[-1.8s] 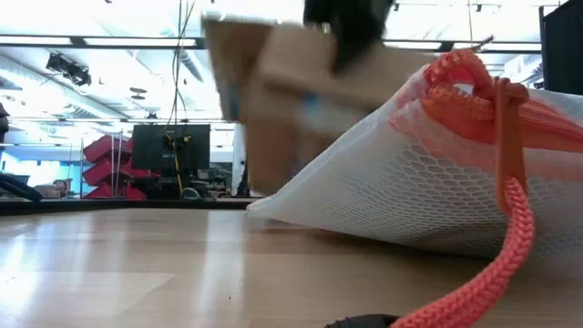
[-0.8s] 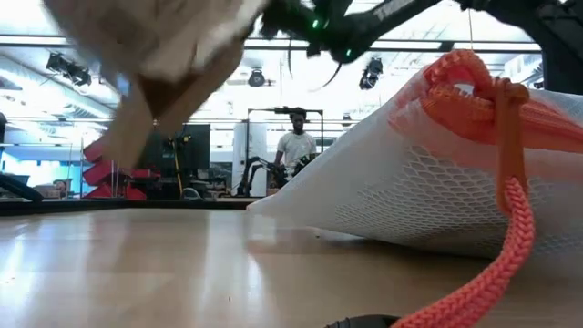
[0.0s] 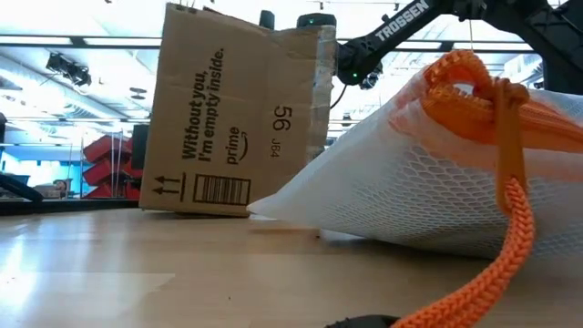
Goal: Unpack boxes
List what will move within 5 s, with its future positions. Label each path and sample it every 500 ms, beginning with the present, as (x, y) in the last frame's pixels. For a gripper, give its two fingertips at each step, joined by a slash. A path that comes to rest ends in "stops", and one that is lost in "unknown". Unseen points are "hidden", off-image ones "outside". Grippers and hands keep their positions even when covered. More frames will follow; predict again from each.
brown cardboard Prime box: (239, 113) (235, 109) (257, 113) (279, 116) (291, 109) (275, 102) (280, 107) (289, 107) (292, 106) (281, 110) (271, 113)
white mesh pouch with orange zipper: (460, 173) (460, 173) (460, 173) (460, 173) (460, 173) (460, 173) (460, 173) (460, 173) (458, 176) (453, 185) (447, 193)
robot's left gripper: outside (160, 16)/(158, 10) (166, 11)/(166, 8) (185, 16)/(186, 12) (204, 7)/(204, 4) (240, 19)/(240, 18) (257, 49)/(257, 48) (245, 6)/(245, 6) (231, 46)/(231, 46) (292, 19)/(292, 19) (309, 52)/(309, 52)
robot's right gripper: (221, 51)/(220, 61) (231, 21)/(223, 55) (250, 25)/(247, 54) (261, 34)/(259, 60) (267, 34)/(267, 62) (255, 32)/(257, 62) (286, 34)/(291, 60) (333, 25)/(335, 45) (337, 56)/(339, 64) (326, 78)/(326, 78) (381, 143)/(381, 143)

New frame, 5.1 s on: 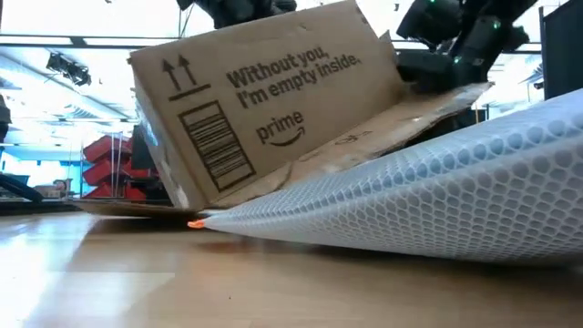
brown cardboard Prime box: (269, 114) (208, 147) (199, 153) stops
robot's left gripper: (304, 63)/(304, 63) (299, 74)/(299, 74) (291, 31)/(291, 31) (274, 17)/(274, 16) (271, 7)/(271, 7) (279, 13)/(279, 12) (330, 33)/(338, 26) (343, 59)/(365, 45) (339, 71)/(361, 60) (345, 67)/(349, 64) (366, 7)/(370, 3)
robot's right gripper: (391, 140)/(391, 140) (457, 120)/(457, 120) (491, 164)/(504, 164) (501, 198)/(521, 198) (505, 215)/(521, 215) (486, 205)/(494, 206) (380, 99)/(386, 106) (362, 37)/(366, 47) (345, 34)/(349, 44) (340, 32)/(343, 42) outside

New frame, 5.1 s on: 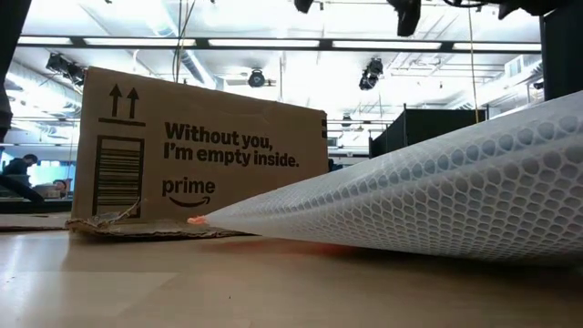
brown cardboard Prime box: (199, 153) (199, 153) (199, 153) (199, 153) (199, 153) (199, 153) (199, 153) (208, 155) (223, 157) (238, 160) (241, 160)
grey box cutter: hidden hidden hidden hidden hidden hidden hidden hidden hidden (326, 9) (257, 26)
robot's left gripper: outside outside outside outside outside outside (224, 7)/(227, 0) (140, 88)/(141, 88) (210, 117)/(211, 117) (195, 76)/(195, 75) (167, 84)/(167, 83)
robot's right gripper: outside outside outside outside outside outside outside (312, 25)/(311, 30) (339, 96)/(340, 99) (323, 18)/(322, 23) (238, 30)/(237, 34)

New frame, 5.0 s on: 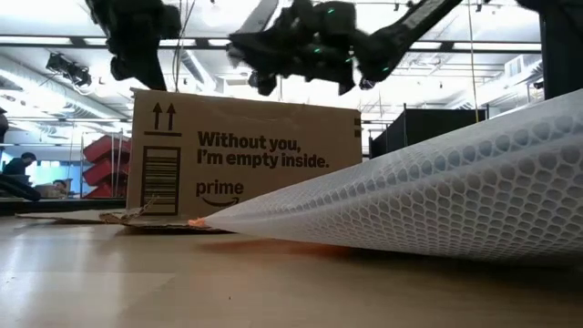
grey box cutter: (251, 27) (230, 44) (210, 59) (200, 55) (192, 63) (187, 58) (188, 59) (192, 68) (201, 68) (204, 77) (223, 80)
robot's left gripper: (166, 85)/(166, 83) (150, 107)/(150, 99) (171, 106)/(170, 95) (171, 122)/(166, 111) (175, 126)/(169, 116) (176, 127)/(169, 118) stops
robot's right gripper: (233, 33)/(232, 37) (198, 58)/(197, 61) (184, 66)/(184, 69) (174, 76)/(174, 78) (167, 84)/(167, 87) (163, 82)/(163, 84) (163, 87)/(164, 89) (172, 101)/(172, 103) (185, 104)/(185, 106) (193, 113)/(194, 115) (215, 115)/(215, 117)

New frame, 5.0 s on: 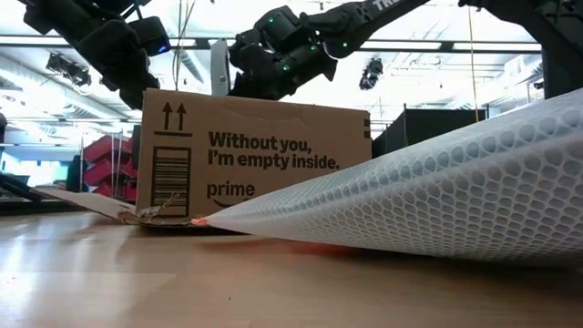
brown cardboard Prime box: (251, 160) (251, 160) (253, 160) (254, 160) (265, 154) (258, 157) (248, 161) (250, 161) (253, 160) stops
grey box cutter: (220, 80) (252, 75) (281, 79) (310, 83) (324, 70) (308, 58) (297, 64) (293, 75) (293, 79) (299, 81) (304, 83)
robot's left gripper: (172, 130)/(166, 121) (172, 130)/(166, 121) (172, 130)/(165, 121) (171, 130)/(165, 121) (172, 129)/(168, 120) (169, 111)/(169, 97) (207, 74)/(211, 61) (242, 124)/(244, 117) (238, 130)/(240, 123) (235, 132)/(237, 125) (233, 133)/(235, 126)
robot's right gripper: (213, 115)/(214, 116) (249, 112)/(249, 114) (290, 119)/(289, 121) (316, 117)/(314, 118) (322, 89)/(321, 92) (293, 83)/(291, 85) (288, 83)/(286, 85) (285, 91)/(284, 93) (284, 107)/(283, 109) (282, 120)/(280, 122) (294, 109)/(293, 110)

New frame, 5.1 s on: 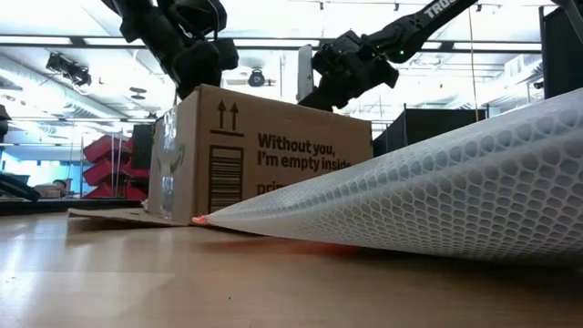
robot's left gripper: (233, 133)/(234, 126) (262, 74)/(264, 63) (289, 106)/(289, 102) (298, 128)/(299, 126) (293, 141)/(294, 138) (291, 142)/(292, 140) (284, 146)/(287, 145) (284, 146)/(287, 145) (282, 147)/(286, 146) stops
robot's right gripper: (296, 106)/(295, 107) (299, 86)/(300, 88) (314, 88)/(316, 91) (309, 111)/(312, 113) (306, 116)/(308, 118) (306, 121)/(308, 123) (301, 108)/(303, 111) (294, 118)/(296, 120) (293, 125)/(295, 126) (304, 122)/(307, 123) (300, 118)/(302, 120)

